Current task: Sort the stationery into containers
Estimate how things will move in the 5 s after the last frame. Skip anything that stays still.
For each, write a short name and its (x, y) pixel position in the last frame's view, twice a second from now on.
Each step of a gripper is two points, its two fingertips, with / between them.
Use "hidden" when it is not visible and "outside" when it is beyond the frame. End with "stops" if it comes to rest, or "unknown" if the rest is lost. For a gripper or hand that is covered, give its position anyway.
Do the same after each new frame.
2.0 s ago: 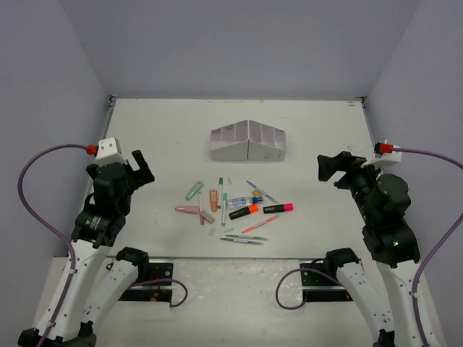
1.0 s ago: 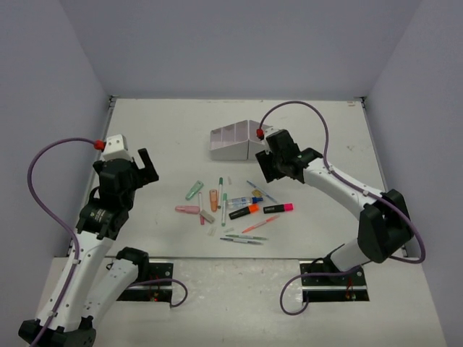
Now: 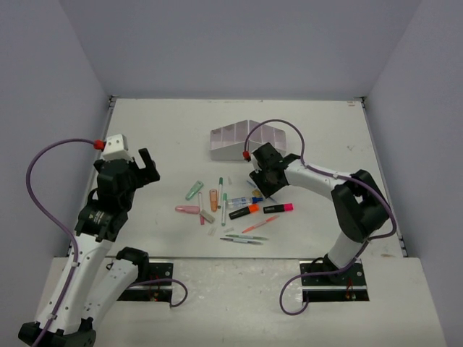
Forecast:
blue pen: (262, 192) (263, 192) (264, 190) (276, 172) (302, 167) (302, 166) (292, 169) (270, 184) (246, 199) (241, 198) (237, 204)
clear pen cap: (229, 180) (229, 180) (229, 180) (229, 180) hidden hidden hidden hidden (233, 159) (233, 167) (234, 169)
robot's left gripper: (125, 169)/(153, 162) (124, 169)/(152, 162) (126, 169)/(154, 162) (172, 159)/(198, 156) (229, 166)/(239, 165) (227, 171)/(233, 170) (226, 179)/(230, 178) (232, 181)/(232, 181) (233, 146)/(233, 146) (233, 166)/(233, 166) (233, 165)/(233, 165)
robot's right gripper: (265, 195)/(272, 190) (264, 198)/(268, 195) (268, 194)/(269, 193) (279, 170)/(281, 169) (306, 170)/(308, 170) (298, 171)/(301, 171) (295, 171)/(297, 171) (282, 177)/(284, 176) (246, 207)/(246, 206) (242, 202)/(242, 201) (236, 212)/(236, 211)

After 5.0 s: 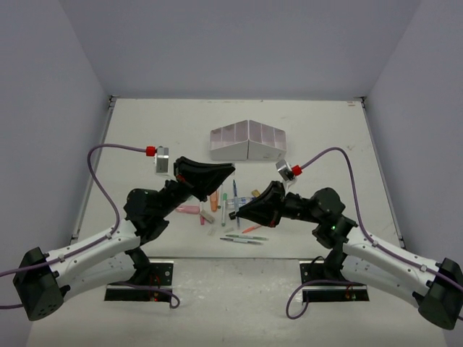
blue pen: (237, 205) (237, 199) stops

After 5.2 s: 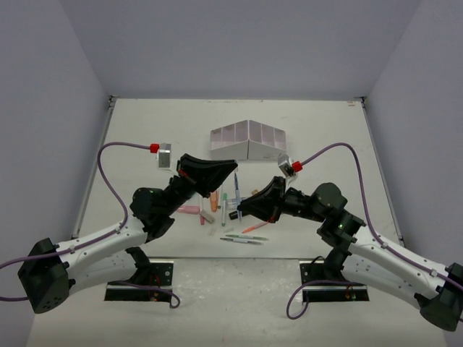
blue pen: (238, 197) (239, 194) (239, 192) (236, 189) (233, 185) (235, 180) (236, 183) (234, 185) (234, 186) (234, 187) (230, 178)
clear pen cap: (237, 166) (237, 166) (237, 166) (234, 165) (233, 163) (235, 161) (236, 164) (234, 166) (233, 167) (231, 168) (224, 161)
robot's left gripper: (235, 162)/(235, 162) (236, 163)/(236, 163) (236, 164)/(236, 164) (233, 162)/(233, 162) (233, 163)/(234, 165) (238, 167)/(239, 170) (241, 173)/(241, 173) (235, 166)/(238, 179) (232, 153)/(236, 162) (240, 159)/(240, 159) (227, 150)/(227, 150)
robot's right gripper: (238, 206)/(238, 204) (239, 203)/(239, 202) (239, 199)/(240, 198) (235, 194)/(236, 192) (234, 191)/(234, 190) (234, 189)/(235, 188) (227, 193)/(229, 183) (223, 189)/(223, 188) (224, 194)/(225, 192) (225, 193)/(226, 191) (220, 181)/(220, 179)

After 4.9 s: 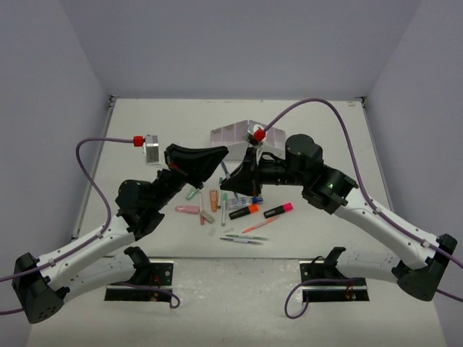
blue pen: (230, 179) (230, 170) (229, 162) (265, 133) (261, 123) (258, 131) stops
clear pen cap: (222, 163) (229, 155) (237, 148) hidden hidden hidden (260, 124) stops
robot's left gripper: (230, 152)/(230, 152) (228, 145)/(228, 145) (216, 134)/(237, 145) (163, 153)/(191, 150) (166, 183)/(194, 182) (177, 193)/(204, 193) (206, 195)/(219, 195) (187, 184)/(213, 182) (165, 180)/(192, 180) (165, 184)/(193, 185) (165, 184)/(193, 185)
robot's right gripper: (221, 182)/(222, 181) (213, 179)/(213, 178) (214, 168)/(215, 167) (260, 125)/(262, 125) (258, 121)/(261, 121) (250, 123)/(264, 121) (273, 134)/(282, 133) (251, 219)/(258, 212) (254, 235)/(259, 225) (256, 229)/(259, 221) (255, 225)/(259, 217)

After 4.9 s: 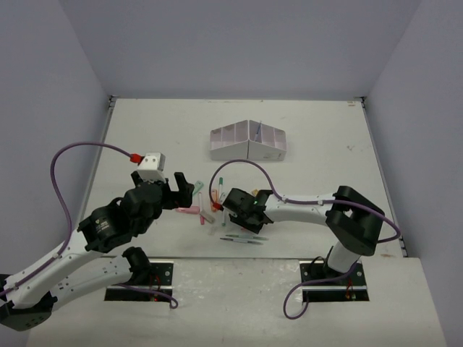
orange pen: (259, 224) (260, 218) (261, 216) (272, 205) (283, 195) (288, 192) stops
robot's left gripper: (165, 184)/(193, 185) (166, 184)/(193, 186) (167, 185)/(194, 186) (196, 193)/(218, 198) (219, 218)/(226, 222) (226, 226)/(233, 230) (218, 218)/(224, 221) (211, 225)/(215, 226) (213, 226)/(216, 228) stops
robot's right gripper: (255, 226)/(259, 218) (256, 218)/(257, 214) (255, 214)/(256, 213) (272, 184)/(273, 183) (286, 183)/(288, 183) (287, 187)/(288, 187) stops

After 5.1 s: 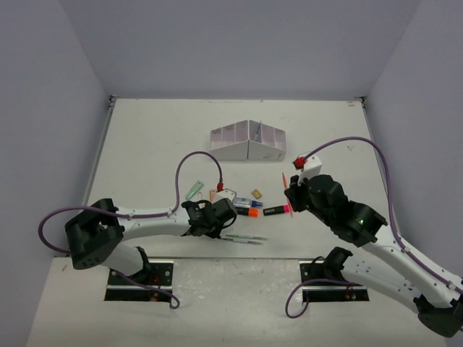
orange pen: (287, 195) (265, 205) (248, 212) (247, 210) (247, 209) (248, 209) (249, 208) (250, 204) (250, 201) (247, 199) (245, 197)
clear pen cap: hidden hidden (236, 171) (241, 175) (245, 179) (246, 180) (248, 181) (251, 182) (249, 181) (246, 179) (244, 176)
robot's left gripper: (215, 229)/(215, 229) (229, 184)/(229, 184) (238, 171)/(239, 171) (242, 174)/(242, 175) (245, 179)/(246, 180) (246, 180)/(247, 180) (249, 182)/(250, 182) (252, 184)/(252, 185) (252, 189)/(252, 190) (245, 189)/(245, 189) (247, 182)/(251, 191)
robot's right gripper: (286, 191)/(288, 190) (266, 200)/(267, 199) (244, 209)/(244, 208) (243, 207)/(243, 206) (246, 205)/(247, 204) (247, 205)/(247, 204) (248, 204)/(249, 203) (253, 201)/(253, 200) (250, 198)/(250, 197) (241, 206)/(243, 199) (238, 206)/(238, 205)

